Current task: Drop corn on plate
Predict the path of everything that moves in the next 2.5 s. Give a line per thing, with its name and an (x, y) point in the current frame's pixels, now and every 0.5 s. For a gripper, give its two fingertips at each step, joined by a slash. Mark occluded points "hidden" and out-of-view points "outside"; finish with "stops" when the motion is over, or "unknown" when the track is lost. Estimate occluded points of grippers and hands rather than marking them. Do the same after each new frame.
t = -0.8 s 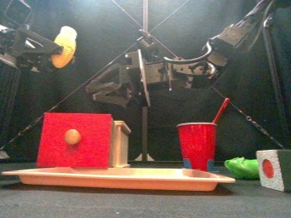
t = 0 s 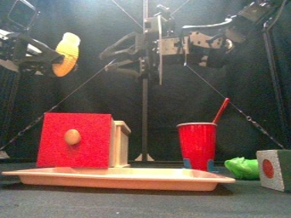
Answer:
yellow toy corn: (66, 55) (85, 68) (104, 107) (133, 149) (147, 162) (147, 162)
left gripper: (63, 59)/(76, 68) (76, 81)/(95, 82) (89, 124)/(109, 114) (92, 152)/(121, 136) (87, 156)/(121, 142) (82, 159)/(115, 148)
right gripper: (100, 56)/(105, 68) (122, 48)/(126, 62) (132, 46)/(136, 61) (133, 48)/(137, 63) stops

